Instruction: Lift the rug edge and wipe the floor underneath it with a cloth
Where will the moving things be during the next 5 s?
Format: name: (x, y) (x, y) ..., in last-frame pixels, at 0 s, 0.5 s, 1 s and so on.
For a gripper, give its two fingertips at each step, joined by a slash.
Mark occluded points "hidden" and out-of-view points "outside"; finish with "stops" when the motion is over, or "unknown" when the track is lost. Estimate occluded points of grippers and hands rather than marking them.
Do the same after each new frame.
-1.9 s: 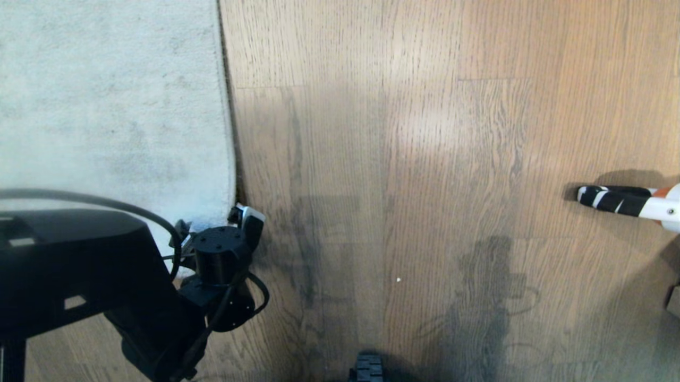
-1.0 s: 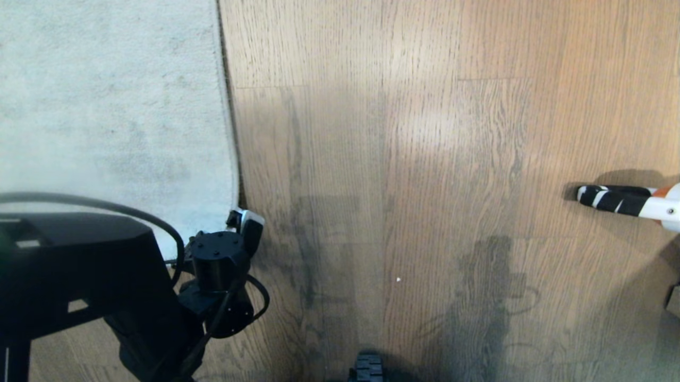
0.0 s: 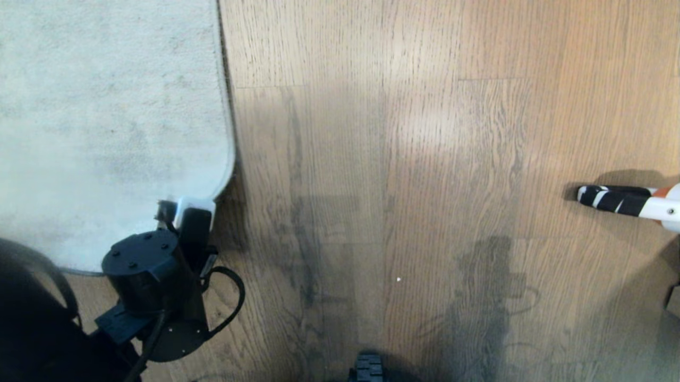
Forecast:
robot's left gripper: (170, 231)/(179, 232) (136, 226)/(146, 227) (118, 227)/(129, 227) (118, 227)/(128, 227) (117, 230)/(127, 230) (118, 231)/(128, 232) (118, 232)/(127, 233) (118, 234)/(127, 235) (118, 234)/(127, 235) (96, 219)/(106, 220) outside

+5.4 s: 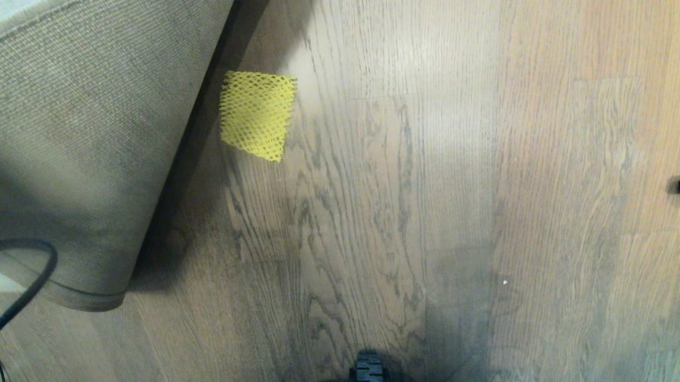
light grey rug: (91, 138) (88, 142) (84, 145) stops

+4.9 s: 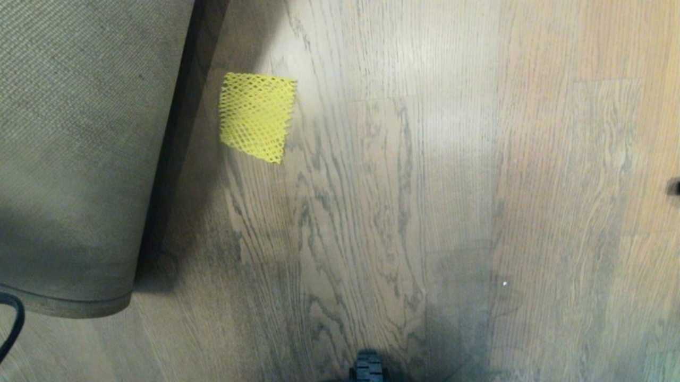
robot's right gripper: outside outside outside outside outside outside outside outside (598, 276)/(599, 275) (456, 225)/(457, 225) (366, 179)/(367, 178)

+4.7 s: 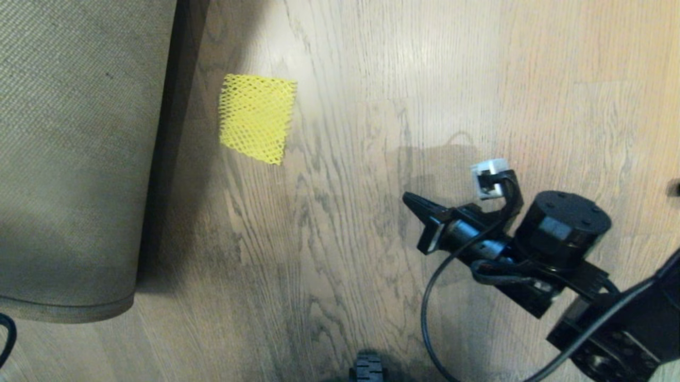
robot's right gripper: (407, 194)/(408, 194) (332, 164)/(333, 164) (267, 145)/(268, 145) (227, 171)/(228, 171) (227, 181)/(229, 180) (250, 169)/(251, 169) (270, 174)/(271, 174) (390, 149)/(391, 149) (622, 162)/(624, 161) outside outside

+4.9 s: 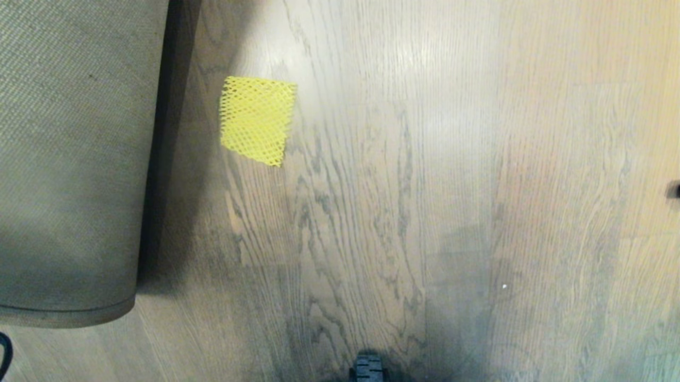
light grey rug: (74, 157) (74, 157) (74, 157) (76, 156) (84, 154) (91, 150) (98, 147) (110, 142) (113, 141) stops
robot's left gripper: outside outside outside outside outside outside outside/(4, 262) (47, 252)/(58, 250) (58, 248)/(69, 246) stops

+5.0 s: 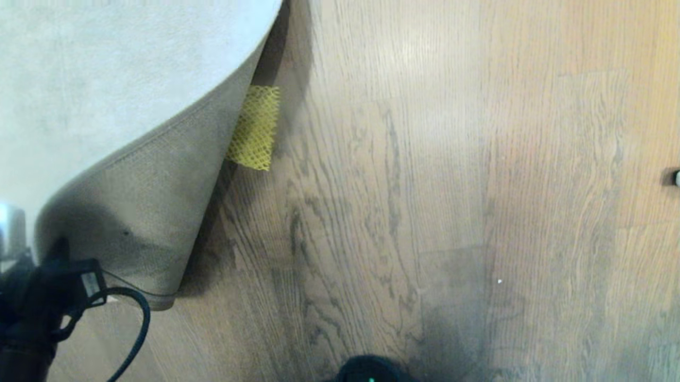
light grey rug: (115, 139) (119, 145) (120, 146) (122, 149) (136, 151) (139, 153) (139, 153) (140, 153) (140, 153) (144, 148) (155, 144)

